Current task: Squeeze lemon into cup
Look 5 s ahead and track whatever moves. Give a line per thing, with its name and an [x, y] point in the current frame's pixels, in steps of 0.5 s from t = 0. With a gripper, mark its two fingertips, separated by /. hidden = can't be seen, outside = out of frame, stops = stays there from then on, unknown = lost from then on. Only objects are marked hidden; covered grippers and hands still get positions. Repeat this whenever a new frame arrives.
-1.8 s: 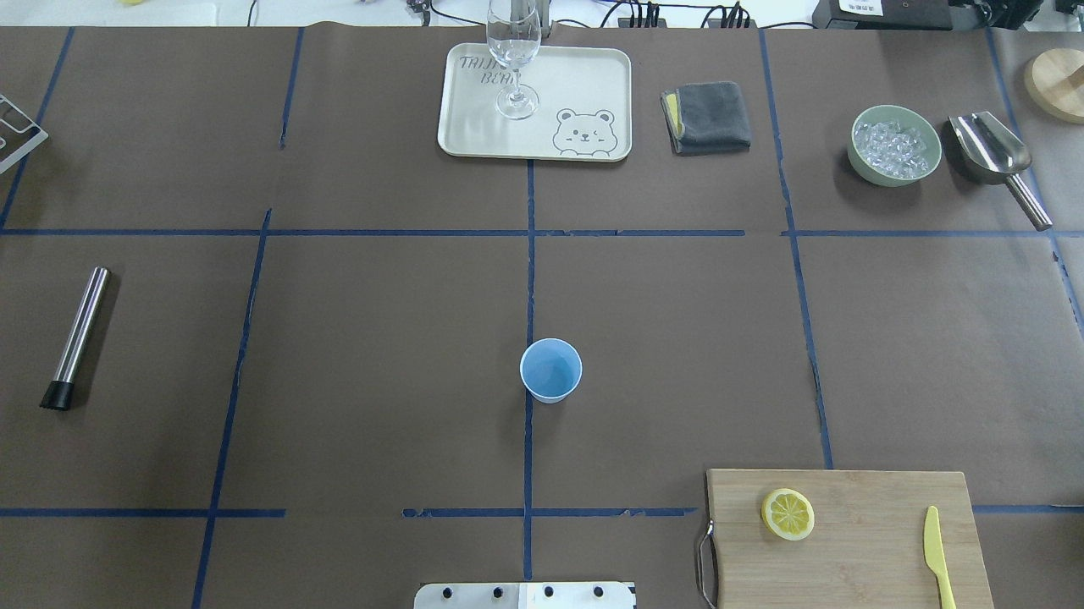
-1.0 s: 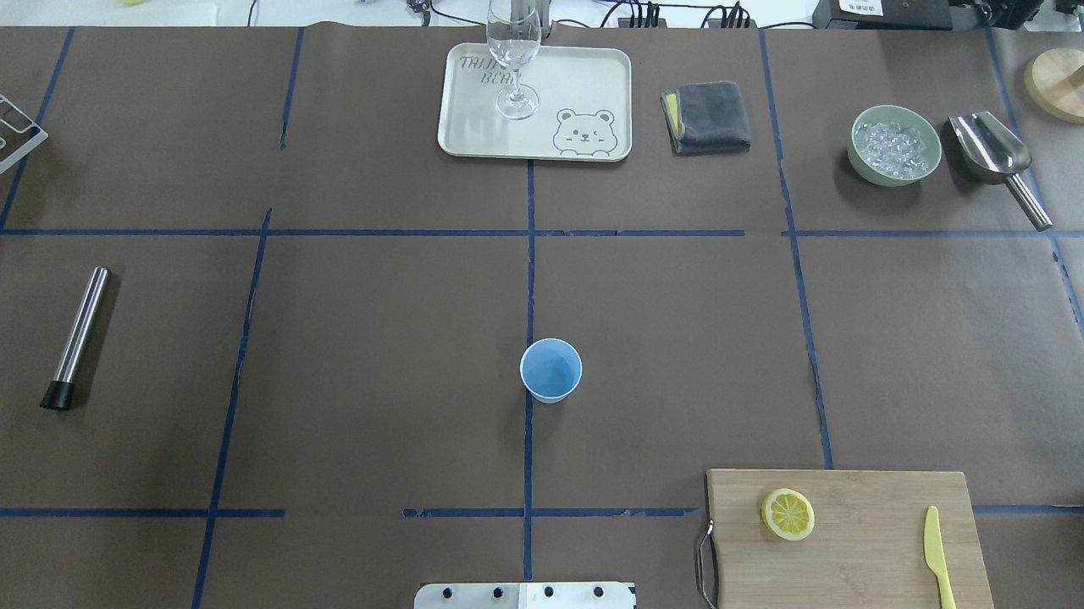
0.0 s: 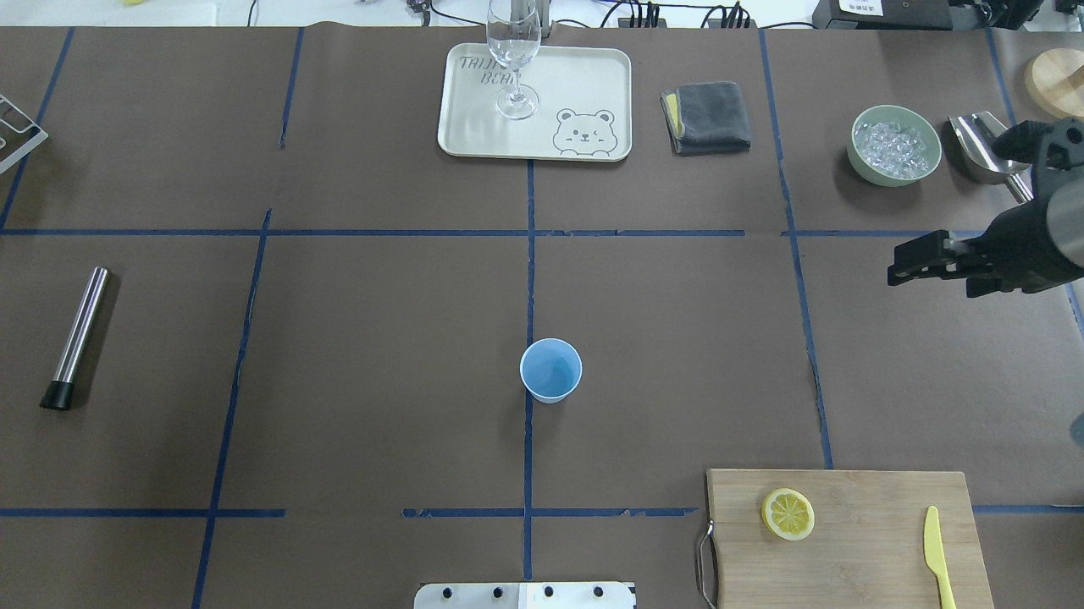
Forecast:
robot's right gripper: [896, 277]/[969, 287] [783, 379]/[855, 393] [758, 459]/[829, 467] [754, 490]/[824, 494] [750, 505]/[819, 508] [748, 510]/[813, 512] [751, 509]/[809, 511] [753, 509]/[806, 511] [757, 508]/[801, 510] [763, 507]/[797, 509] [781, 511]/[797, 512]

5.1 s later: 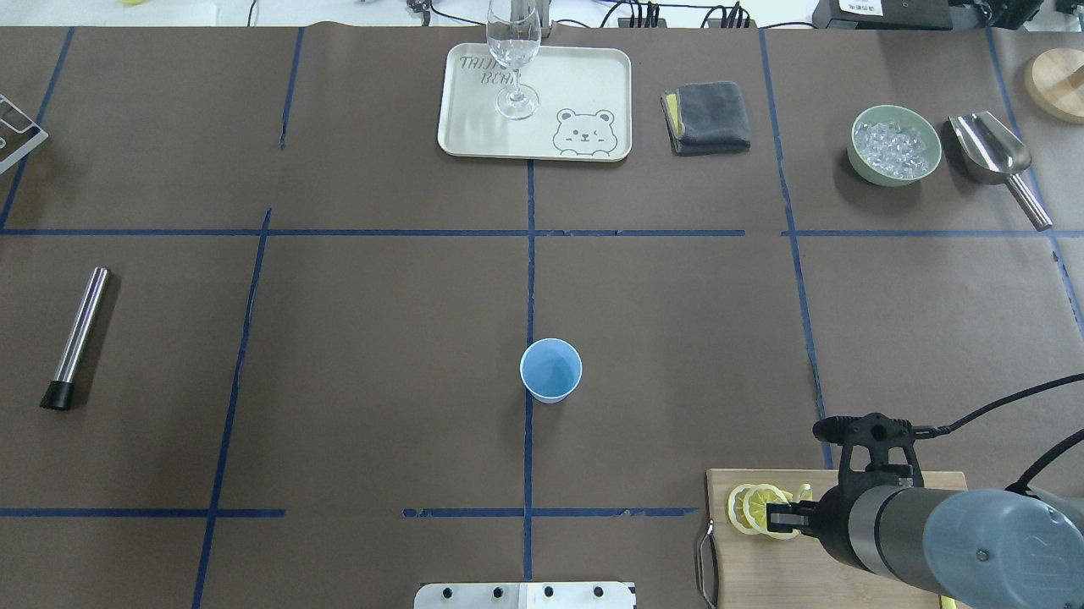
lemon slice: [803, 504] [800, 483] [777, 465] hidden hidden [550, 360] [549, 376] stops
robot's left gripper: outside outside outside outside outside outside outside outside outside outside/[11, 242] [19, 262]/[85, 263]
robot's right gripper: [782, 511]/[798, 512] [781, 493]/[800, 495] [686, 426]/[705, 430] [566, 347]/[581, 350] [524, 330]/[541, 333] [535, 347]/[554, 351] [537, 366]/[561, 370] [520, 363]/[578, 374] [610, 321]/[686, 330] [760, 258]/[839, 257] [909, 239]/[982, 236]

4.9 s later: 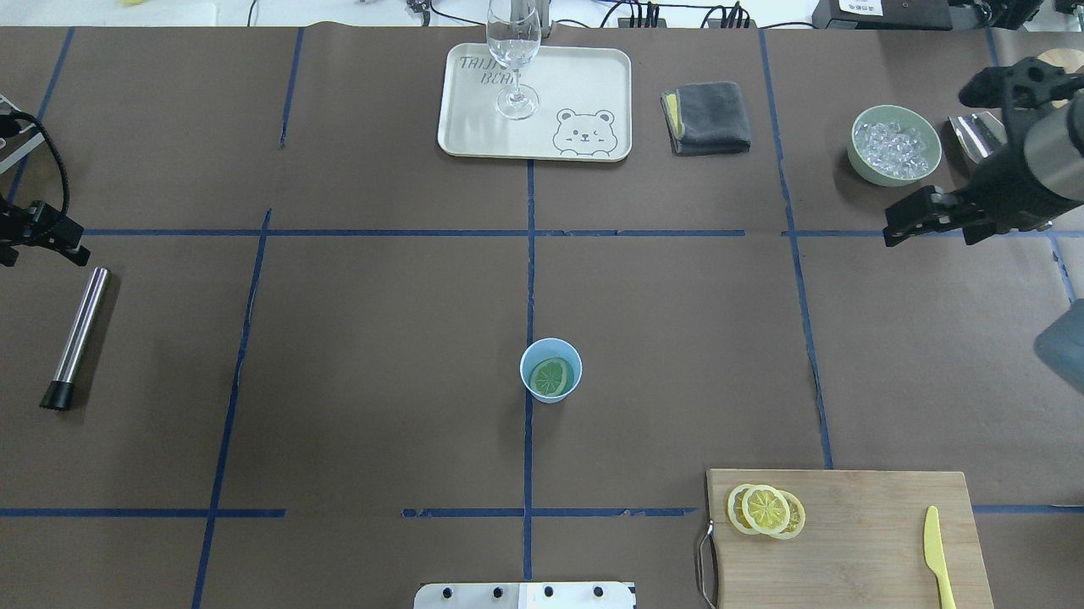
steel muddler with black tip: [78, 338] [78, 338] [78, 338] [78, 338] [80, 336] [84, 332] [112, 290] [156, 210] [234, 133] [328, 147] [428, 195]
robot's left gripper: [17, 259]/[83, 260] [24, 276]/[87, 278] [42, 304]/[101, 307] [50, 313]/[107, 316] [63, 319]/[102, 321] [82, 316]/[100, 317] [116, 274]/[133, 277] [161, 187]/[179, 194] [235, 103]/[254, 111] [312, 84]/[332, 93] [418, 174]/[440, 183]
robot's right gripper: [887, 239]/[962, 237] [1002, 231]/[1071, 229] [1018, 226]/outside [1023, 224]/outside [1024, 222]/outside [1026, 221]/outside [1030, 218]/outside [1055, 227]/outside outside outside outside

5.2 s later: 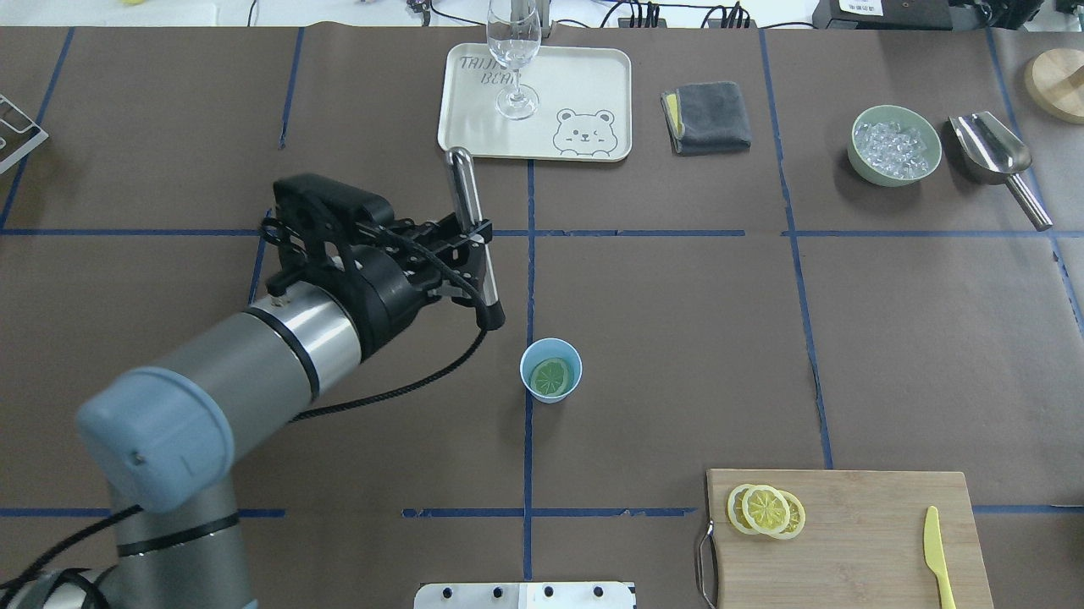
steel muddler with black tip: [474, 239] [524, 274] [543, 295] [546, 306] [548, 317] [522, 295] [479, 253] [379, 265] [253, 303] [179, 325] [141, 333]
robot's left gripper: [464, 218]/[487, 226] [525, 265]/[546, 272] [535, 277]/[556, 284] [539, 300]/[559, 307] [539, 304]/[558, 310] [544, 269]/[565, 278] [489, 221]/[509, 230] [390, 244]/[411, 250] [246, 282]/[266, 283] [163, 308]/[184, 308] [118, 320]/[138, 323]

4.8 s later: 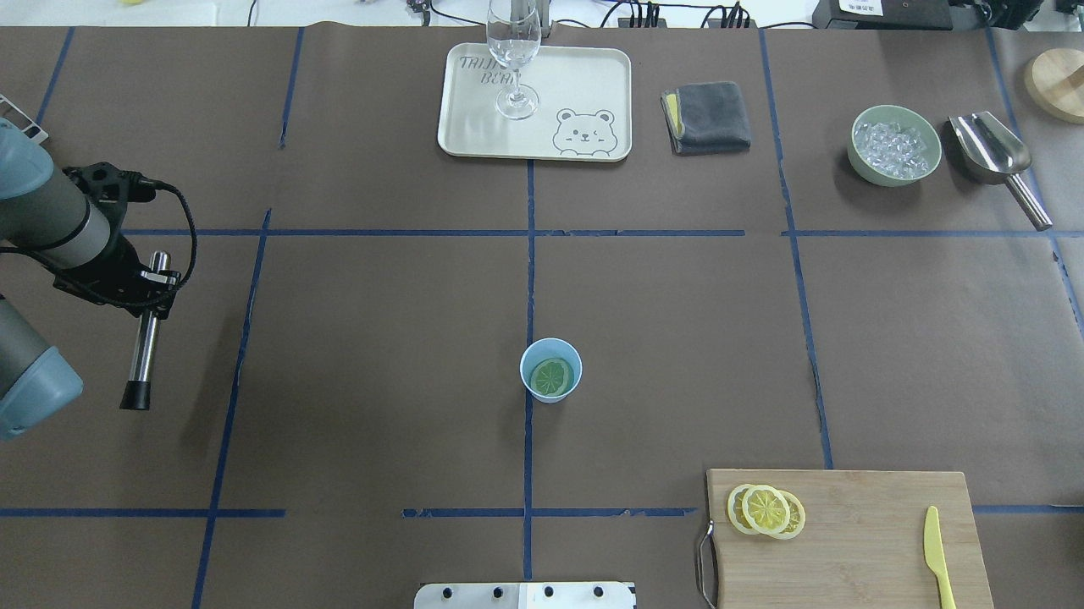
steel muddler with black tip: [147, 332] [132, 335] [118, 339] [107, 342] stops
robot's left gripper: [130, 314]/[151, 317] [106, 320]/[127, 323] [83, 312]/[135, 317] [100, 269]/[170, 267] [14, 175]/[83, 187] outside outside outside stops

